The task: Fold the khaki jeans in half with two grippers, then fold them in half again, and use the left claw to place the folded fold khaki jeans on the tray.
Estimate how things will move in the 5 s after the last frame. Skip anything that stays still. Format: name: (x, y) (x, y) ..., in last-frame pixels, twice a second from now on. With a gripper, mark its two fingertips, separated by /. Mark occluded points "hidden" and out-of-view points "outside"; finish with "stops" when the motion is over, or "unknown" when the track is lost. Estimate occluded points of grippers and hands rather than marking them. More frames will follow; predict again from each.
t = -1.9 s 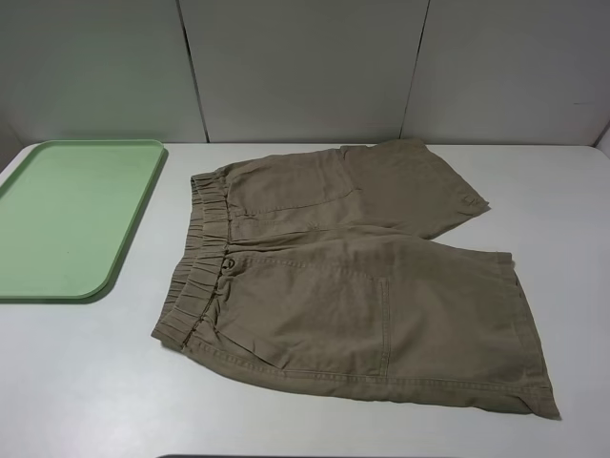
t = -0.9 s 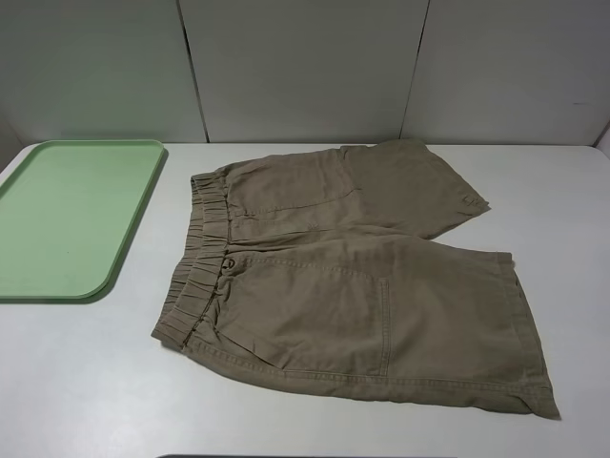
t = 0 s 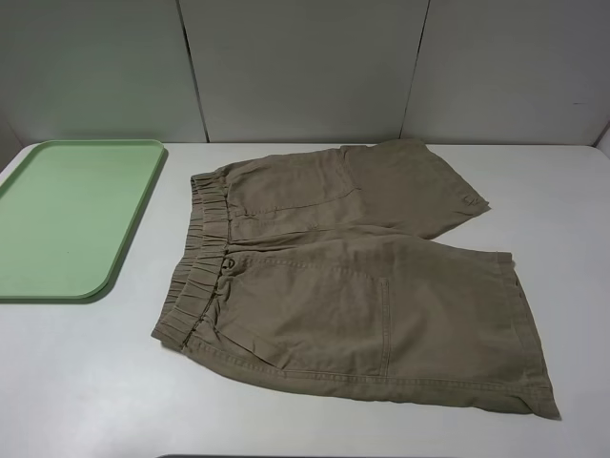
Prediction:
left gripper: outside (65, 309)/(35, 202) (137, 371)/(132, 271) (192, 378)/(198, 295) (201, 390)/(213, 313) (205, 384)/(219, 313) (211, 380)/(226, 314) (218, 379)/(232, 316) (221, 376)/(234, 316) (208, 391)/(225, 333) (212, 375)/(222, 340)
right gripper: outside (509, 342)/(548, 249) (471, 405)/(469, 294) (462, 427)/(468, 336) (501, 451)/(496, 367) (509, 448)/(498, 370) (510, 445)/(496, 373) (502, 445)/(489, 374) (499, 445)/(486, 374) (499, 445)/(486, 374) (489, 421)/(481, 380)

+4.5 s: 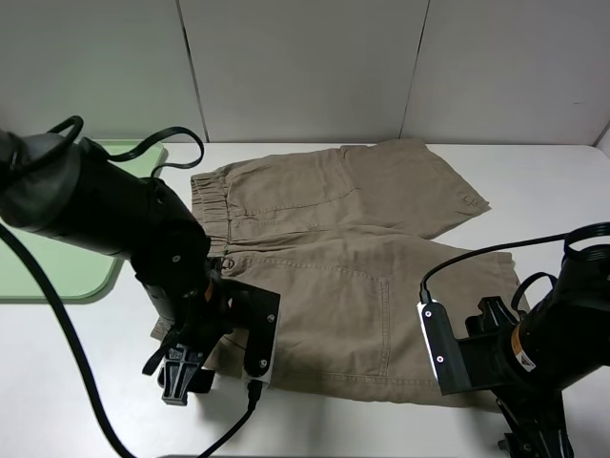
khaki shorts: (351, 281) (350, 282) (350, 282) (350, 282) (349, 267) (349, 262) (348, 265) (347, 277) (352, 271) (339, 257) (322, 244)
left gripper: (207, 392)/(224, 334) (212, 375)/(222, 341) (217, 357)/(220, 347) (217, 355)/(220, 345) (215, 319)/(217, 310) (182, 300)/(183, 290) (155, 292)/(156, 283) (139, 303)/(140, 294) (166, 281)/(166, 272) (174, 255)/(174, 247) (177, 232)/(175, 224)
right gripper: (499, 445)/(486, 374) (489, 420)/(481, 380) (478, 396)/(476, 385) (480, 390)/(478, 381) (499, 361)/(498, 351) (532, 336)/(531, 326) (556, 331)/(557, 320) (568, 355)/(571, 342) (556, 273)/(559, 264) (491, 197)/(494, 189) (419, 134)/(421, 126)

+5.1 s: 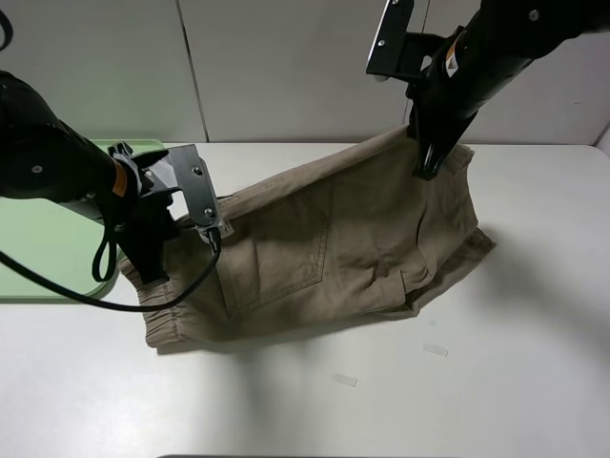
khaki shorts: (318, 244) (307, 245) (304, 249) stops
left gripper: (177, 232)/(175, 224) (176, 220)/(170, 210) (193, 227)/(172, 203) (197, 230)/(171, 200) (185, 220)/(159, 197) (165, 221)/(141, 198) (157, 227)/(136, 203) stops
right gripper: (410, 136)/(412, 129) (392, 163)/(392, 154) (399, 187)/(386, 169) (395, 188)/(375, 175) (390, 177)/(371, 168) (412, 206)/(458, 183) (474, 192)/(562, 161) (529, 206)/(607, 184) (581, 299)/(608, 282) outside outside

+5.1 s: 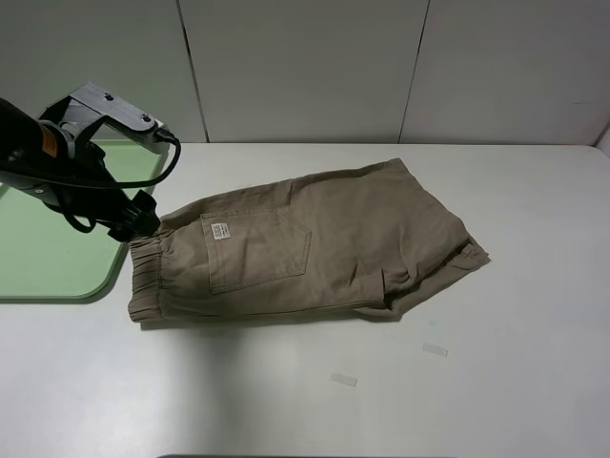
khaki shorts: (304, 249) (304, 249) (304, 249) (304, 249) (304, 249) (305, 248) (310, 246) (317, 245) (287, 255) (191, 277) (173, 298)
left gripper: (159, 224)/(138, 200) (157, 227)/(133, 204) (162, 233)/(129, 215) (178, 244)/(124, 237) (194, 255)/(119, 260) (208, 264)/(134, 274) (213, 262)/(156, 272) (199, 258)/(184, 260) (159, 249)/(146, 249) (53, 228)/(42, 226) (47, 229)/(36, 227)

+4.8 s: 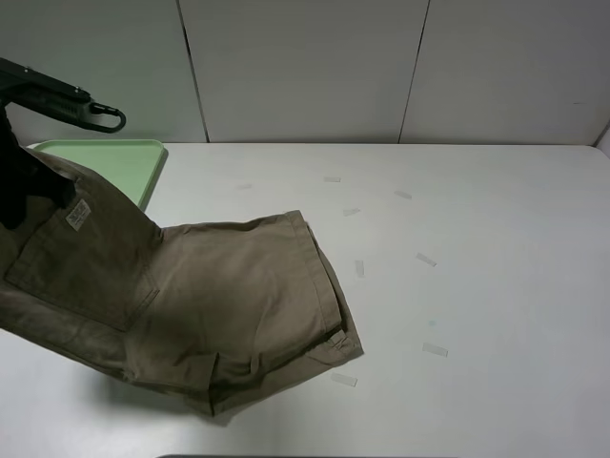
khaki shorts: (160, 294) (191, 303) (225, 304) (246, 305) (247, 305) (248, 305) (248, 305) (248, 305) (247, 305) (236, 301) (207, 292)
left gripper: (15, 228)/(5, 225) (94, 232)/(82, 229) (170, 246)/(157, 244) (219, 256)/(195, 256) (219, 257)/(167, 260) (220, 258)/(138, 264) (207, 272)/(127, 282) (222, 286)/(150, 297) (216, 292)/(169, 299) (196, 286)/(184, 286) (177, 266)/(166, 266)

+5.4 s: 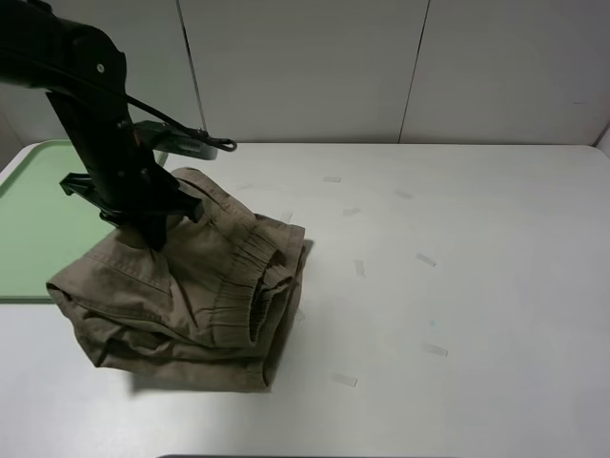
khaki shorts: (181, 284) (125, 256) (99, 235) (81, 217) (80, 209) (70, 207) (61, 206) (58, 210) stops
left gripper: (160, 249)/(150, 247) (101, 221)/(90, 219) (70, 207)/(59, 204) (47, 196)/(37, 194) (52, 193)/(41, 191) (40, 190)/(29, 188) (28, 189)/(18, 187) (37, 187)/(3, 190) (45, 171)/(0, 177) outside outside

